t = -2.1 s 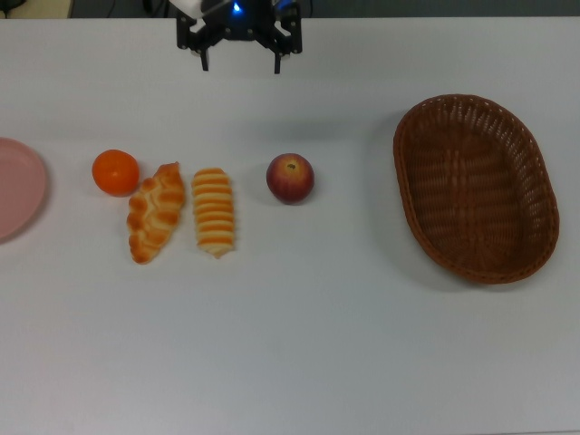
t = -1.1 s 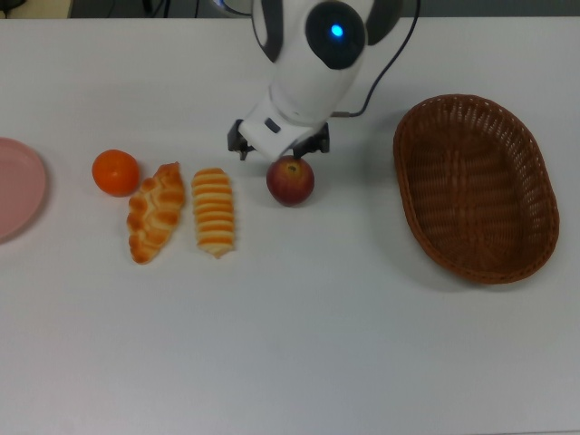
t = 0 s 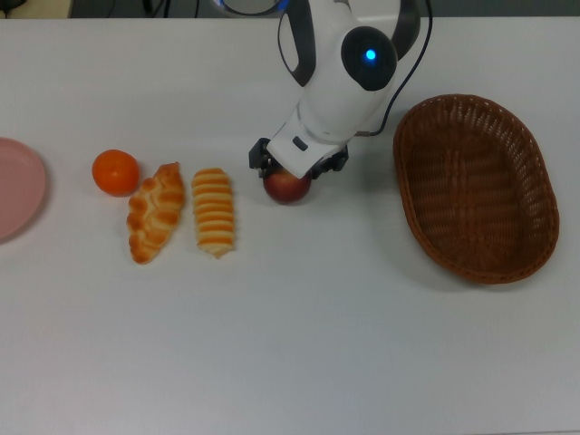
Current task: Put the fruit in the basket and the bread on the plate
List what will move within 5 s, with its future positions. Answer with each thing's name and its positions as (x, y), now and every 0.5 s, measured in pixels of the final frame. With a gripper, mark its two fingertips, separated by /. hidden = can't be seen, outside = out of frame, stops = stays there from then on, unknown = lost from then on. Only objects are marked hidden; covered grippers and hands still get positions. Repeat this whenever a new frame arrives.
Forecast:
red apple: (286, 179) (275, 180) (300, 183) (410, 148) (465, 158) (492, 224) (512, 239) (517, 234) stops
striped bread roll: (214, 212) (214, 212) (214, 212) (214, 212) (214, 212) (214, 212) (214, 212) (214, 212) (217, 210) (216, 212) (196, 231)
gripper: (266, 175)/(314, 176) (255, 179)/(300, 181) (276, 180)/(324, 186) (396, 138)/(449, 140) (432, 136)/(481, 138) (401, 114)/(454, 122) (214, 137)/(272, 139) (189, 163)/(244, 165) (170, 183)/(222, 186) (186, 200)/(234, 203) (192, 213)/(215, 218)

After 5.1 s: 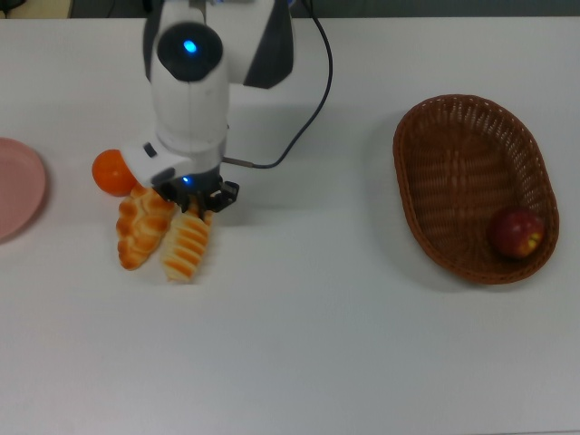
striped bread roll: (190, 236) (99, 198) (30, 186) (4, 188) hidden hidden hidden hidden hidden hidden hidden
pink plate: (14, 189) (14, 189) (11, 190) (4, 187) (3, 188) (3, 193) stops
gripper: (190, 215)/(207, 219) (112, 176)/(125, 180) (36, 162)/(47, 167) outside outside outside outside (74, 160)/(128, 168) (100, 140)/(153, 147) (103, 155)/(154, 163) (87, 170)/(138, 180)

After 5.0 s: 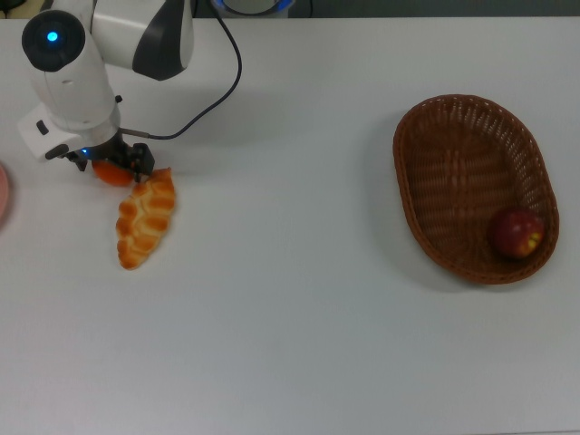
orange: (114, 164) (111, 160) (157, 149) (318, 139) (404, 145) (465, 168) (460, 196) (456, 200) stops
braided bread: (146, 217) (146, 217) (146, 217) (146, 217) (146, 217) (146, 217) (146, 217) (146, 217) (146, 217) (147, 217) (133, 222)
gripper: (88, 170)/(139, 180) (88, 173)/(129, 181) (120, 158)/(164, 165) (302, 152)/(347, 156) (402, 138)/(446, 139) (426, 146)/(478, 149) (309, 147)/(366, 158) (148, 165)/(204, 179) (118, 185)/(169, 203) (121, 198)/(169, 217) (130, 210)/(163, 226)

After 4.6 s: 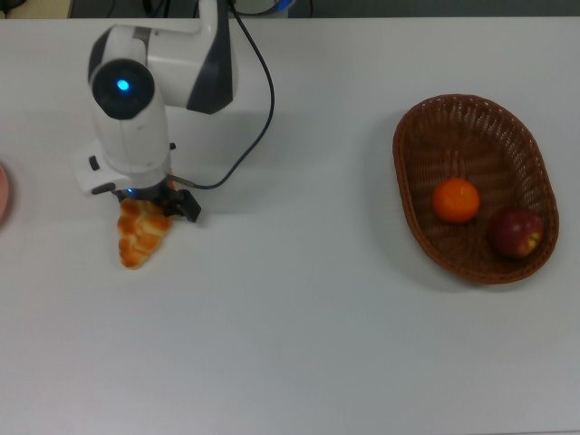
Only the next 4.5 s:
braided bread: (147, 217) (130, 224) (5, 188) hidden hidden hidden hidden hidden hidden hidden
gripper: (127, 203)/(175, 221) (122, 212)/(150, 226) outside/(5, 195) outside outside (48, 155)/(100, 176) (152, 90)/(217, 94) (179, 66)/(244, 64) stops

